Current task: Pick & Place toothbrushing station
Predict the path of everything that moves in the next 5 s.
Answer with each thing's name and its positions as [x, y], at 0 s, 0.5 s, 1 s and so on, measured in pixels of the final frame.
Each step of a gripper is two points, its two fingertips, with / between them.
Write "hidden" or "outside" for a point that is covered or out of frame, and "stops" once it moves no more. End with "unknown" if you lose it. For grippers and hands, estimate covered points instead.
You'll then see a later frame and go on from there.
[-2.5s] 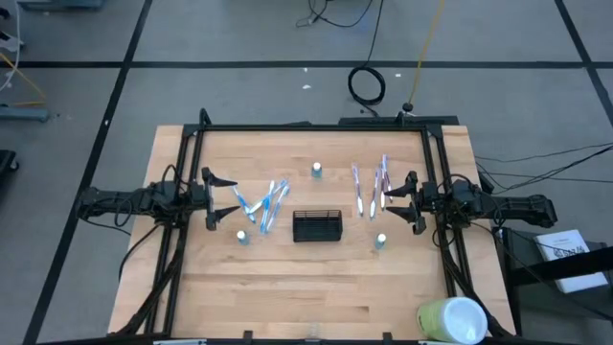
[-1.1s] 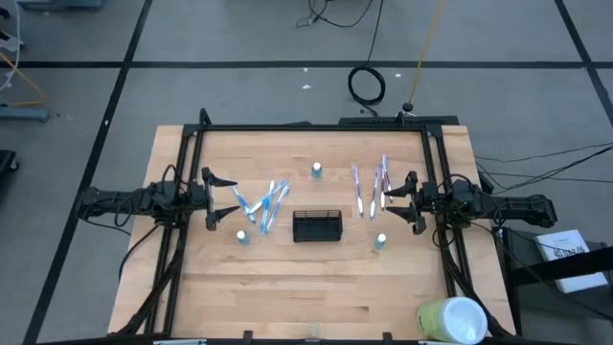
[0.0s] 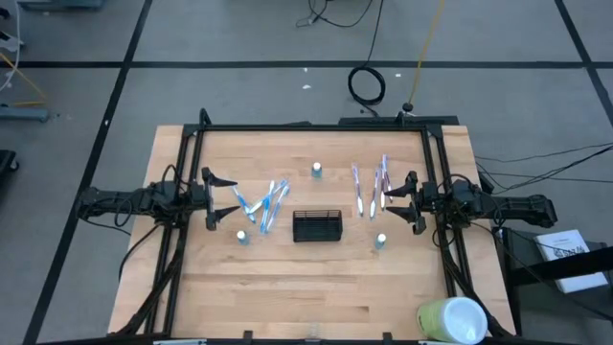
right gripper: [383, 193]/[386, 208] [383, 193]/[386, 208] [383, 193]/[386, 207] [383, 191]/[385, 204] [384, 180]/[381, 191] [388, 174]/[380, 180] [391, 170]/[381, 172] [391, 168]/[383, 170] [391, 169]/[385, 170] [390, 169]/[387, 170] [386, 168]/[383, 170]

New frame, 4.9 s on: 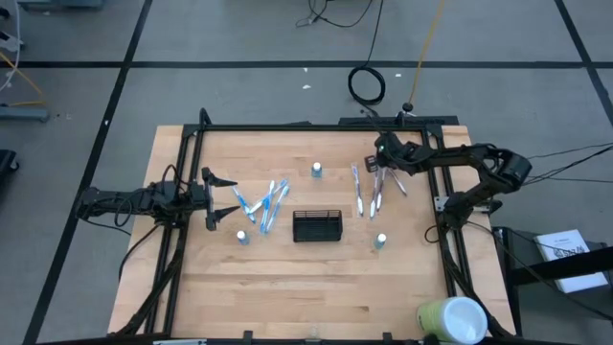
purple and white toothbrush: [394, 176] [374, 181] [354, 186] [334, 191] [331, 211] [336, 212] [336, 213] [331, 212] stops
right gripper: [390, 168]/[387, 169] [369, 172]/[366, 173] [348, 175]/[346, 178] [328, 179]/[326, 183] [323, 200]/[322, 203] [329, 200]/[328, 203] [329, 201]/[328, 204] [324, 200]/[323, 203] [324, 199]/[322, 205] [326, 191]/[324, 202] [355, 176]/[347, 188]

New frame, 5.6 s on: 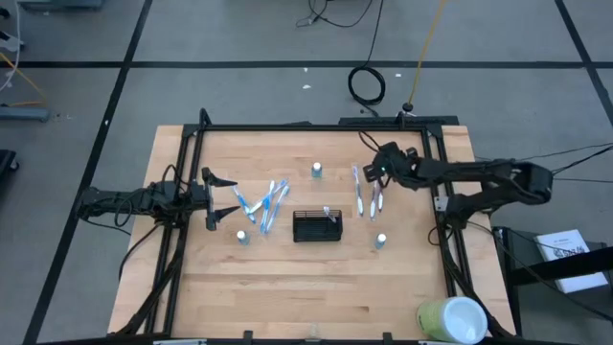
purple and white toothbrush: [381, 186] [381, 186] [381, 187] [381, 187] [387, 185] [376, 182] [360, 180] [343, 187] [333, 199] [331, 205] [330, 210]
right gripper: [385, 179]/[374, 183] [386, 181]/[375, 184] [385, 182]/[376, 184] [384, 181]/[378, 183] [387, 179]/[383, 181] [375, 174]/[371, 176] [357, 170]/[354, 173] [336, 172]/[334, 176] [328, 184]/[327, 188] [326, 190]/[325, 195] [325, 195]/[324, 200]

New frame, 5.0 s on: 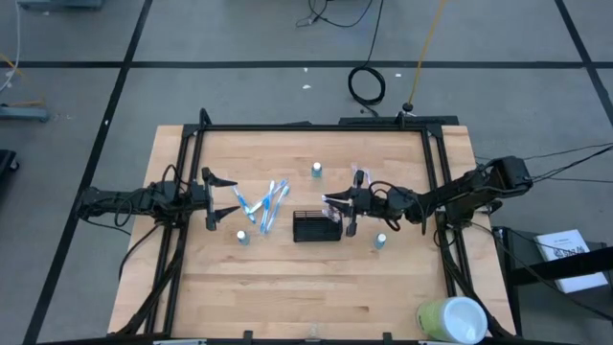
right gripper: [325, 196]/[324, 200] [324, 196]/[323, 201] [323, 198]/[322, 203] [322, 198]/[321, 204] [322, 197]/[321, 205] [321, 195]/[320, 205] [320, 191]/[318, 203] [320, 186]/[317, 199] [318, 189]/[316, 202] stops

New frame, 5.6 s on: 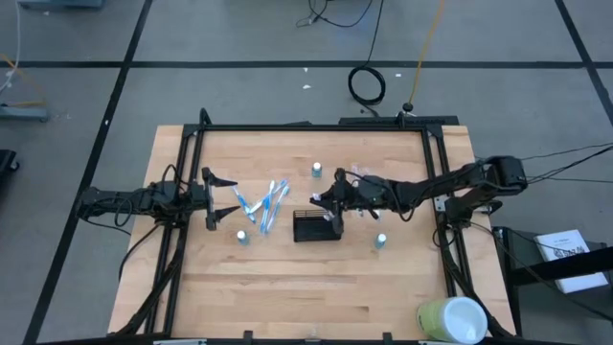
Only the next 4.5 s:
right gripper: [311, 197]/[309, 201] [317, 199]/[316, 202] [320, 200]/[318, 203] [321, 200]/[319, 204] [320, 197]/[318, 205] [326, 190]/[324, 201] [356, 170]/[348, 179] [370, 186]/[359, 192] stops

